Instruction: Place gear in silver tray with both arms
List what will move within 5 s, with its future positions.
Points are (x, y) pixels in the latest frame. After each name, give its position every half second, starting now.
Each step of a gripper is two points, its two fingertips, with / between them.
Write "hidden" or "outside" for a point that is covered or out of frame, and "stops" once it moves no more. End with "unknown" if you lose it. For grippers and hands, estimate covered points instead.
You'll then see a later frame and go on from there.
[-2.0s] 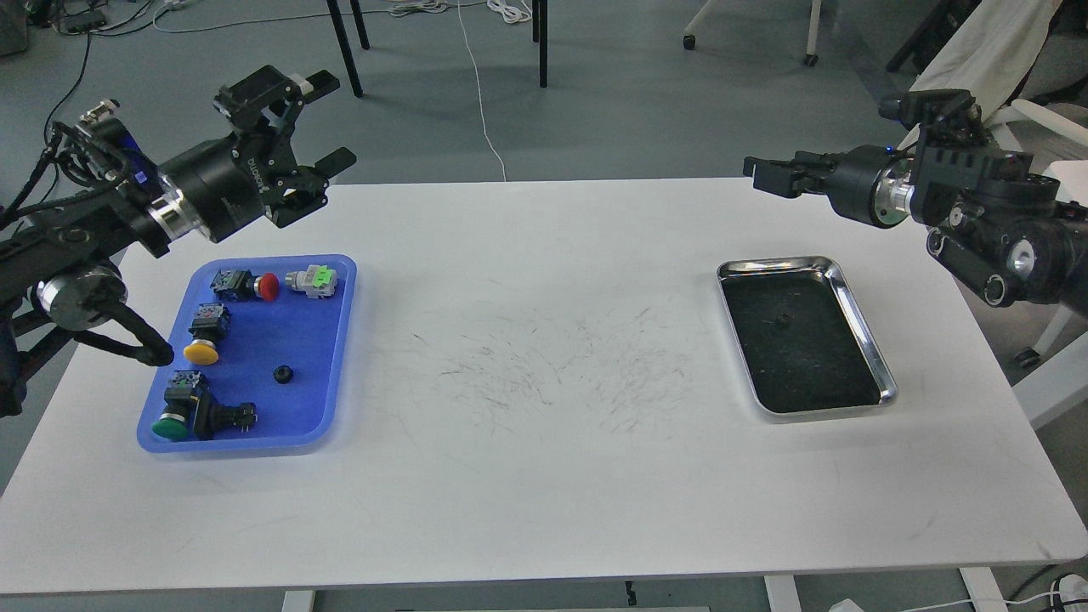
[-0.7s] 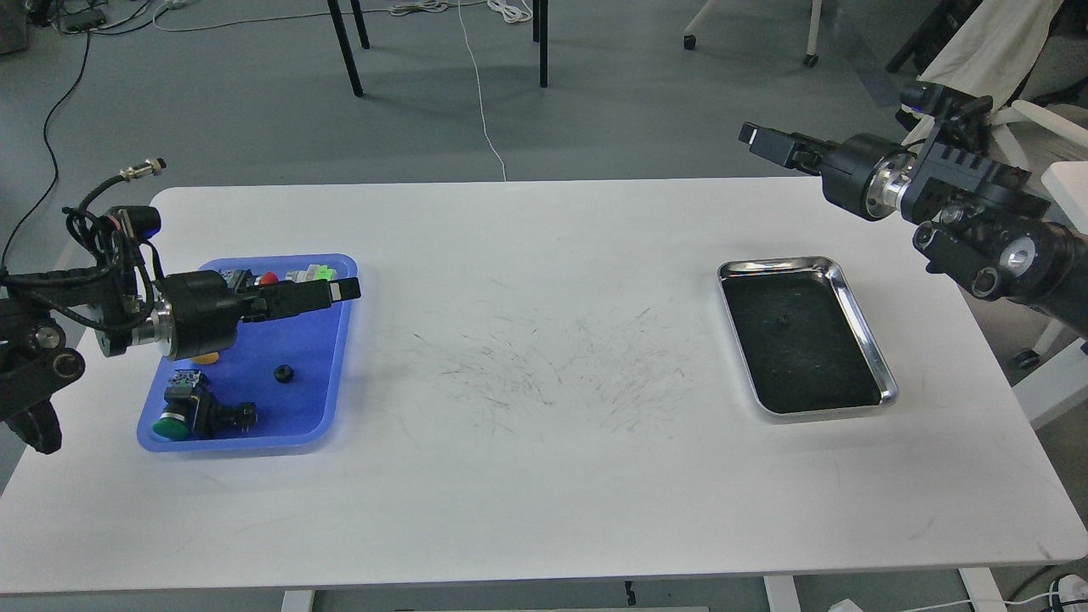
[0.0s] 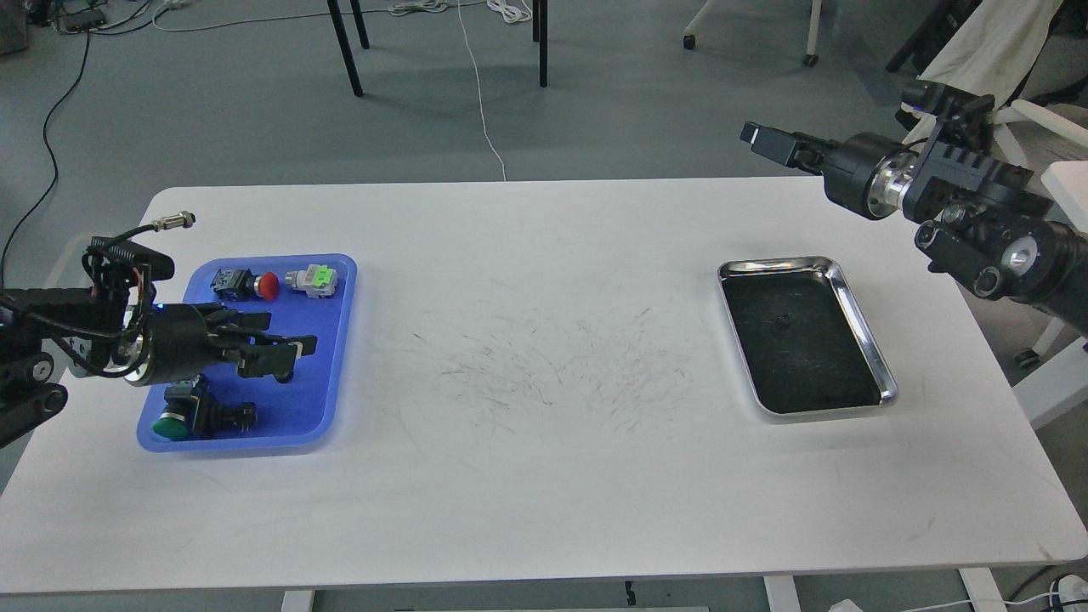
robot's left gripper: (317, 341)/(274, 321) (322, 385)/(283, 355) (326, 367)/(291, 336) (332, 357)/(296, 328) (284, 353)/(243, 330) (301, 365)/(266, 342) (298, 379)/(266, 359) (298, 381)/(271, 363) (301, 383)/(274, 366) stops
robot's right gripper: (750, 136)/(792, 146) (748, 136)/(791, 146) (751, 140)/(794, 150) (749, 142)/(792, 152) (745, 150)/(788, 159) (744, 150)/(787, 159) (745, 151)/(787, 160) (750, 152)/(793, 162) (771, 132)/(807, 155) (861, 95)/(875, 141) (885, 92)/(894, 140)

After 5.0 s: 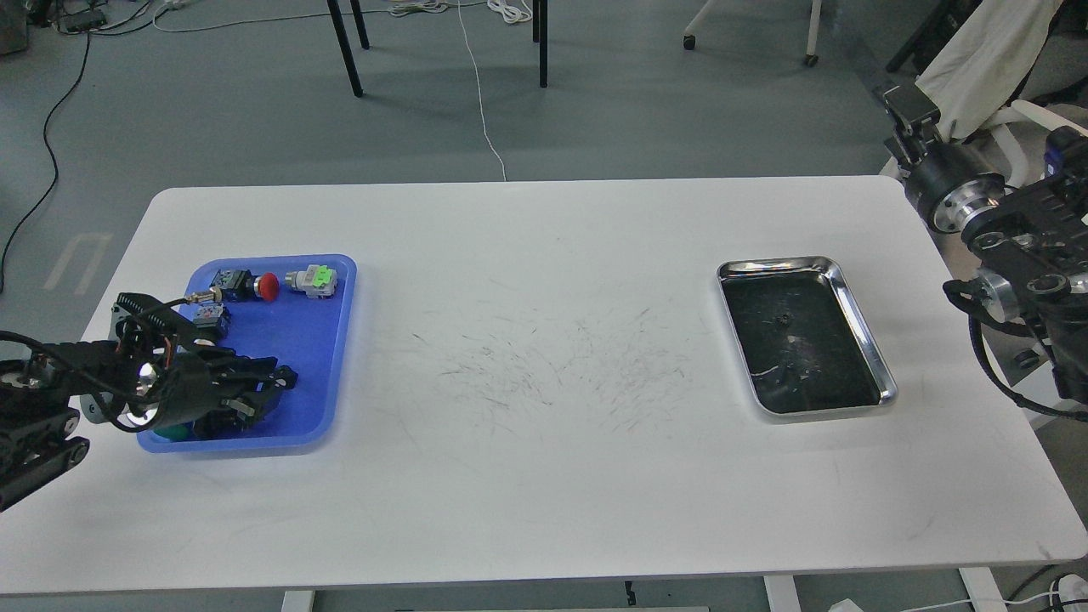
small black gear: (284, 374) (286, 372) (286, 372) (286, 372) hidden hidden (291, 374) (276, 356) (348, 266) (519, 271) (623, 323)
robot's left gripper: (294, 380)/(277, 369) (295, 379)/(281, 370) (296, 379)/(274, 363) (299, 376)/(275, 360) (319, 377)/(296, 361) (315, 381)/(298, 369) (300, 375)/(292, 369) (283, 355)/(276, 351) (344, 266)/(342, 264) (518, 266)/(516, 264) (646, 331)/(645, 329)
robot's right gripper: (886, 92)/(895, 140) (910, 105)/(911, 156) (914, 112)/(915, 163) (932, 122)/(925, 175) (943, 104)/(932, 159) (948, 95)/(934, 151) (946, 96)/(932, 153) (945, 103)/(932, 159) (947, 101)/(933, 157) stops

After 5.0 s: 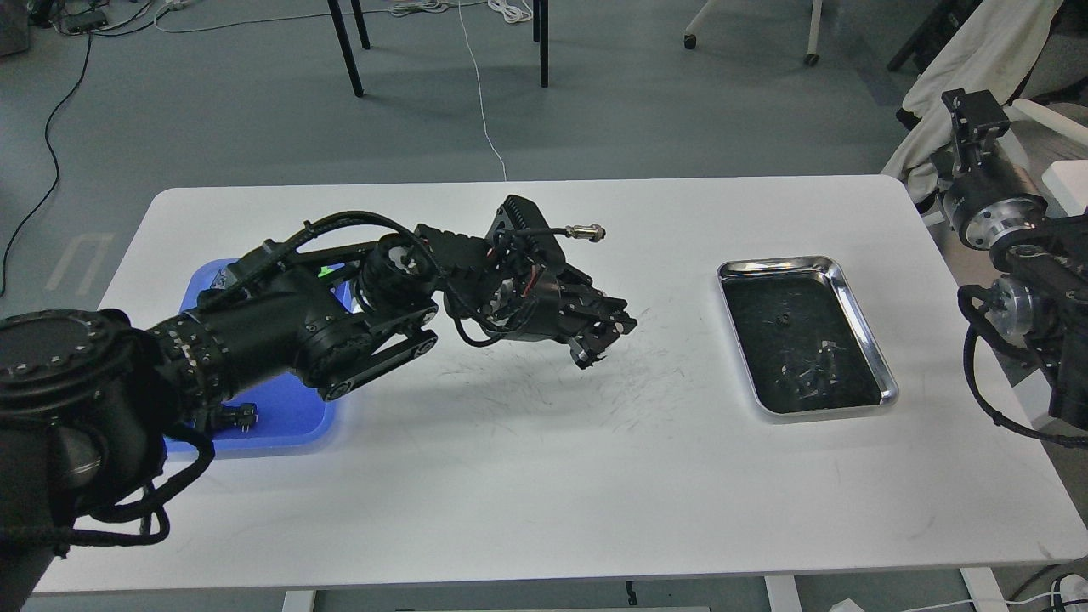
small black gear: (626, 321) (604, 340) (607, 348) (612, 386) (609, 393) stops
robot's left gripper: (638, 324)/(636, 322) (611, 339)/(609, 337) (610, 347)/(608, 344) (619, 386)/(616, 382) (618, 398)/(611, 386) (623, 403)/(608, 381) (644, 348)/(621, 324) (572, 161)/(536, 157) (347, 42)/(321, 74) (189, 63)/(183, 115) (112, 84)/(134, 150)
robot's right gripper: (954, 97)/(941, 154) (956, 99)/(944, 155) (956, 100)/(944, 156) (956, 99)/(944, 155) (955, 102)/(944, 158) (955, 103)/(944, 159) (952, 84)/(942, 141) outside/(925, 61) outside (549, 42)/(609, 47) (486, 212)/(537, 175)

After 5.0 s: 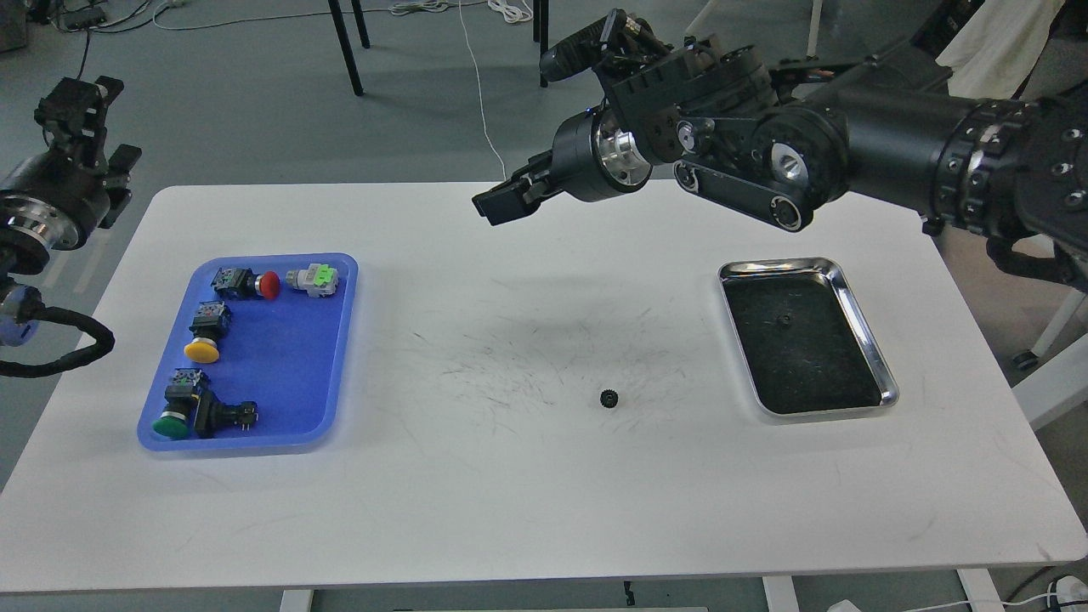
robot's left gripper: (112, 85)/(134, 151) (120, 82)/(156, 149) (118, 112)/(165, 175) (119, 149)/(170, 209) (107, 145)/(163, 204) (101, 144)/(157, 203) (90, 139)/(149, 198) (85, 137)/(145, 196) (80, 136)/(141, 195) stops
robot's right gripper: (486, 215)/(536, 178) (505, 304)/(535, 246) (570, 352)/(588, 292) (603, 390)/(616, 333) (614, 412)/(626, 357) (624, 407)/(639, 357) (619, 409)/(634, 360) (605, 412)/(620, 363) (605, 420)/(618, 378) (608, 425)/(619, 390) (612, 410)/(619, 390)

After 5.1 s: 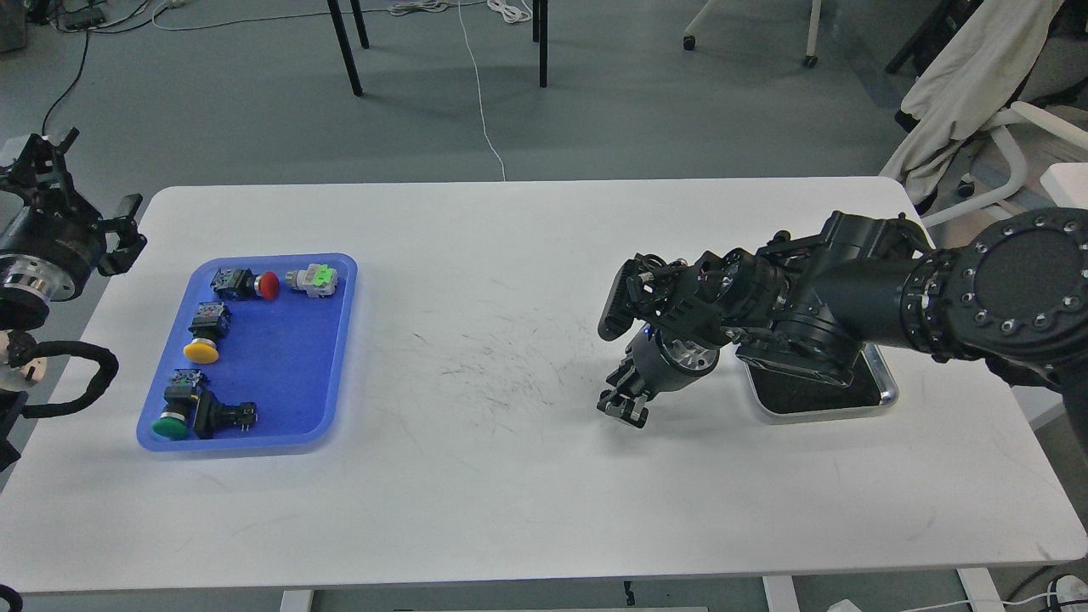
small black gear: (609, 398) (611, 384) (600, 327) (681, 320) (748, 333) (790, 342) (804, 354) stops
robot's left gripper: (73, 135)/(134, 194) (67, 134)/(129, 193) (69, 135)/(130, 194) (69, 135)/(131, 195) (57, 137)/(119, 197) (59, 139)/(120, 198) (56, 138)/(118, 198) (57, 138)/(118, 198) (60, 138)/(120, 198) (53, 122)/(116, 184) (146, 136)/(202, 202)
robot's right gripper: (612, 408)/(618, 391) (620, 395)/(620, 394) (609, 329)/(609, 329) (718, 293)/(719, 292) (758, 335)/(758, 335) (802, 343)/(803, 343) (808, 353)/(810, 350) (801, 364)/(821, 343) (767, 278)/(807, 249) (758, 65)/(800, 76) (875, 6)/(873, 62)

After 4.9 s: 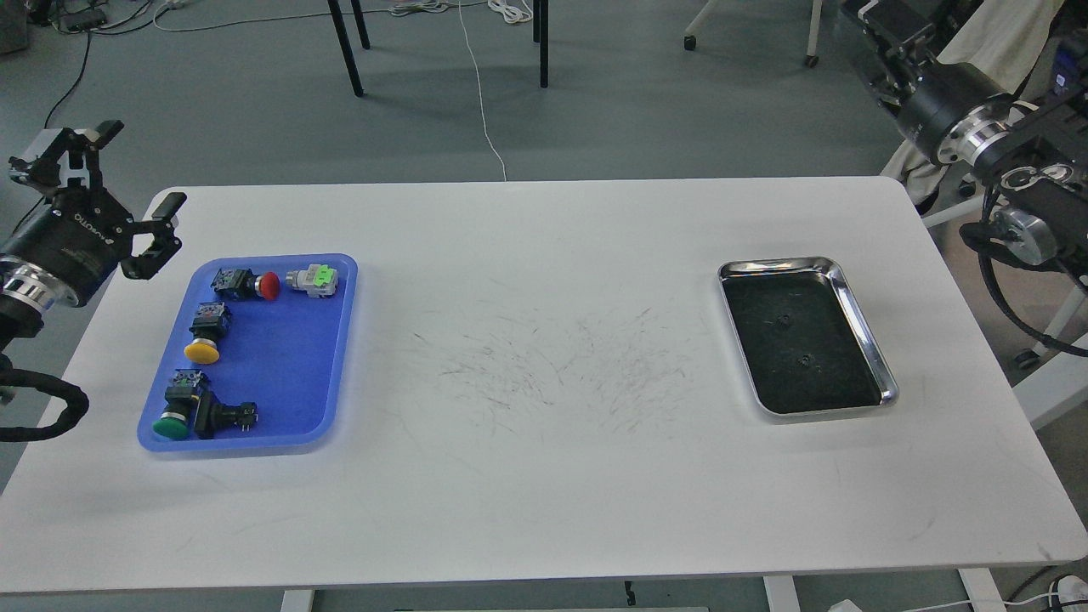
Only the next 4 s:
robot's left gripper: (130, 129)/(189, 194) (103, 99)/(171, 168) (101, 82)/(166, 145) (195, 90)/(239, 156) (177, 69)/(235, 134) (215, 73)/(268, 138) (225, 69)/(274, 136) (198, 66)/(250, 134) (191, 88)/(249, 153)
robot's right gripper: (865, 5)/(867, 59) (935, 25)/(910, 86) (953, 30)/(916, 95) (934, 49)/(899, 117) (865, 81)/(825, 149) (818, 29)/(777, 101) (852, 20)/(797, 91) (853, 22)/(797, 91) (819, 34)/(766, 102)

